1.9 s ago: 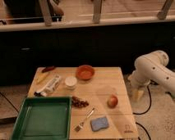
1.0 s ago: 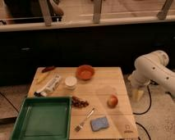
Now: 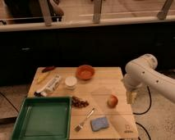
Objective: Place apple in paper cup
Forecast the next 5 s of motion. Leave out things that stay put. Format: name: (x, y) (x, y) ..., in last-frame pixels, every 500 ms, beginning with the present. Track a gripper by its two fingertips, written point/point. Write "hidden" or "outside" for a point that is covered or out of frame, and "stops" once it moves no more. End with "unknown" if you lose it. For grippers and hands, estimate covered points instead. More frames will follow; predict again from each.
robot's right gripper: (128, 103)/(121, 84) (127, 105)/(118, 86) (124, 106)/(114, 88) (123, 107)/(112, 90) (122, 108)/(110, 92) (121, 108)/(109, 93) (120, 110)/(108, 94) (119, 110)/(108, 95) (119, 111)/(107, 96) (118, 111)/(107, 97) (117, 110)/(108, 99)

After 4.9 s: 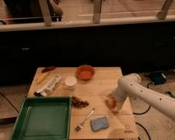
red-yellow apple: (112, 102) (113, 103) (113, 101) (112, 98) (110, 95) (105, 91) (100, 87) (95, 84) (91, 82) (86, 79) (83, 77)
robot's right gripper: (117, 110)/(108, 99) (115, 108)/(109, 102) (113, 105)/(111, 102) (111, 100)/(110, 99) (107, 97)/(106, 95) (103, 93)/(102, 91) (96, 89)/(95, 87) (91, 86)/(89, 84) (87, 83)/(85, 82) (83, 82)/(81, 80) (81, 80)/(79, 79)

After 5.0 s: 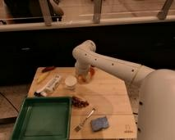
red-yellow apple: (83, 77) (81, 75) (78, 74) (77, 73) (76, 71) (74, 71) (74, 70) (73, 70) (72, 70) stops
robot's right gripper: (81, 80)/(79, 79) (78, 79)/(76, 78) (77, 78)/(75, 77) (75, 77)/(73, 76) (74, 76)/(72, 75) (73, 75)/(71, 75) (72, 75)/(70, 74) (71, 75)/(69, 74) (71, 75)/(69, 75) (70, 75)/(68, 75) (71, 76)/(68, 75)

